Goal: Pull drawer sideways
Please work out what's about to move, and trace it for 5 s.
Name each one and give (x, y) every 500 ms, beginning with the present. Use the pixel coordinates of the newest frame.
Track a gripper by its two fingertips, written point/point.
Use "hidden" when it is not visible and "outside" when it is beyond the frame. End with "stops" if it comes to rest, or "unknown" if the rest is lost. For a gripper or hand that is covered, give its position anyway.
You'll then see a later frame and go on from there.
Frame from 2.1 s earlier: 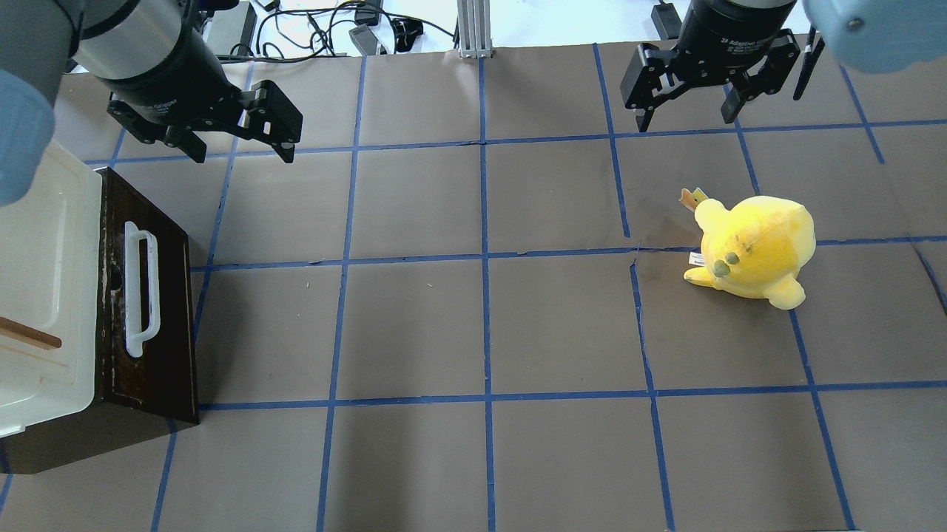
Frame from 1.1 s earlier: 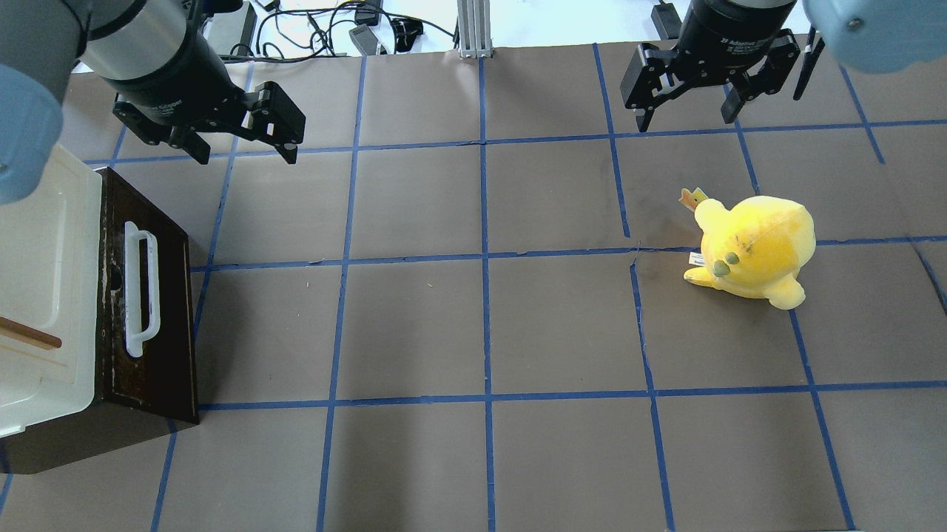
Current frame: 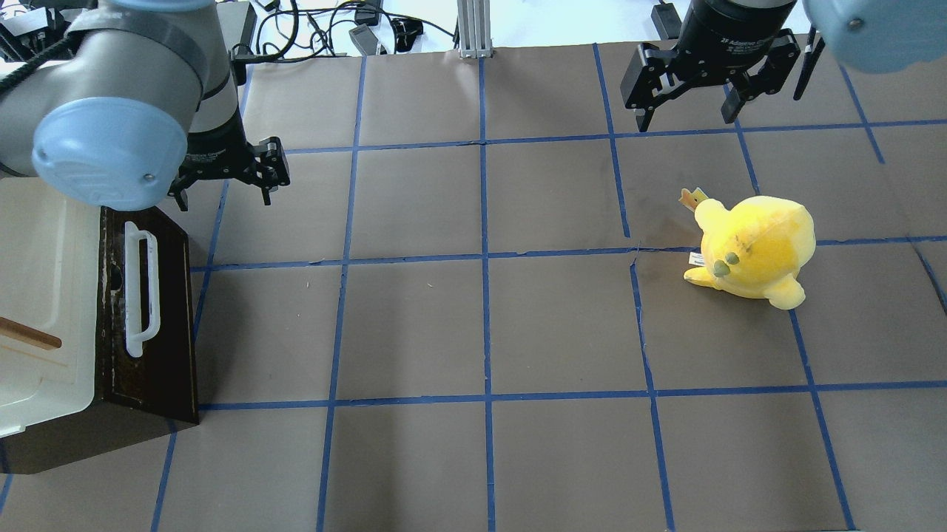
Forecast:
robot's left gripper: (190, 205)/(265, 199) (171, 235)/(242, 236) (150, 240)/(216, 252) (147, 242)/(207, 262) (147, 251)/(201, 276) (139, 249)/(189, 280) (132, 242)/(178, 279) (131, 241)/(175, 279) (129, 251)/(169, 284) (126, 255)/(161, 283) (128, 260)/(154, 281)

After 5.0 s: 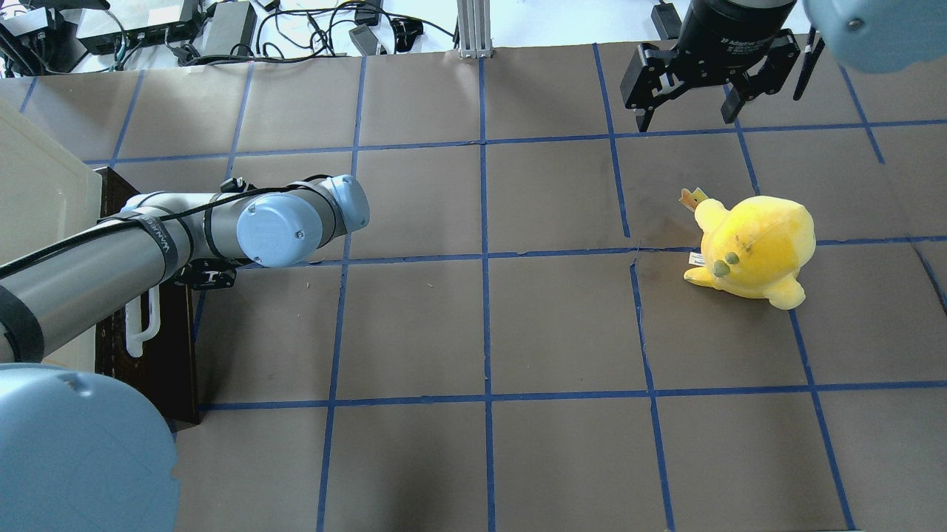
dark wooden drawer with white handle: (98, 300) (98, 300) (98, 300) (98, 300) (98, 300) (99, 300) (102, 299) (107, 297) (115, 295) (122, 293) (133, 291)
robot's left gripper: (128, 260)/(154, 281) (130, 263)/(149, 277) (132, 264)/(148, 276) (134, 264)/(146, 274) (136, 265)/(148, 274) (137, 264)/(149, 274) (140, 263)/(152, 273) (147, 258)/(159, 268) (157, 254)/(169, 264) (166, 252)/(178, 261) (180, 248)/(192, 257)

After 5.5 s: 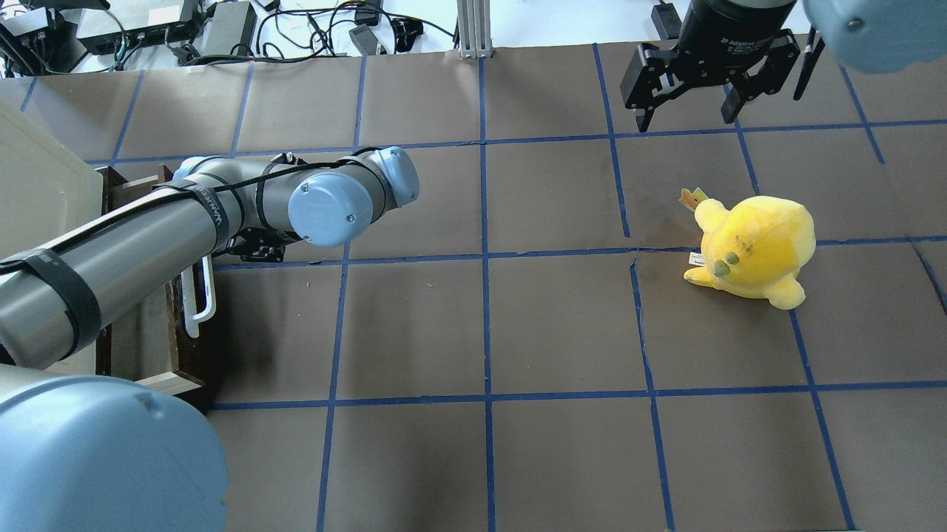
dark wooden drawer with white handle: (144, 288) (151, 286) (158, 284) (165, 282) stops
robot's left gripper: (193, 243)/(205, 252) (199, 242)/(211, 251) (209, 240)/(220, 248) (221, 238)/(231, 246) (224, 236)/(235, 244) (217, 225)/(243, 245) (216, 186)/(269, 224) (232, 156)/(301, 189) (222, 148)/(302, 171) (169, 139)/(251, 153) (154, 115)/(236, 125)

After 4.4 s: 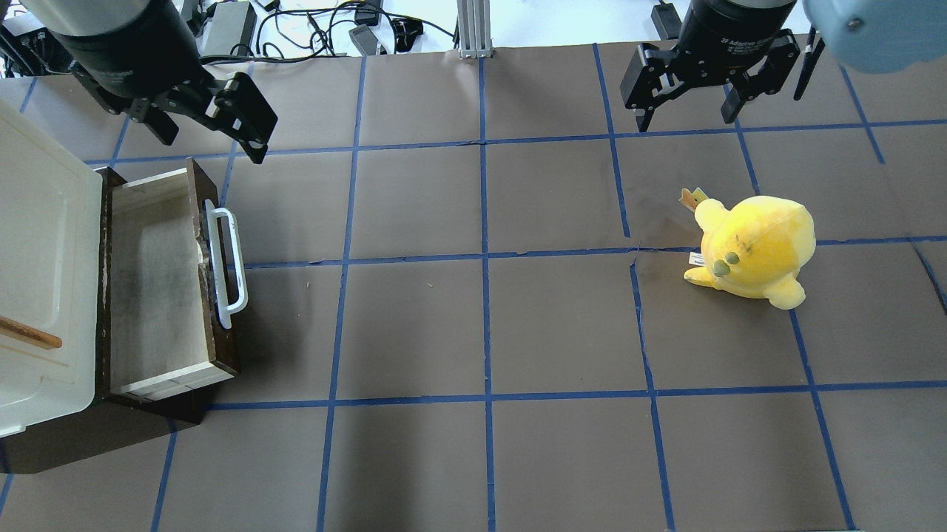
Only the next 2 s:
robot's left gripper: (175, 140)/(257, 155) (153, 116)/(235, 126) stops

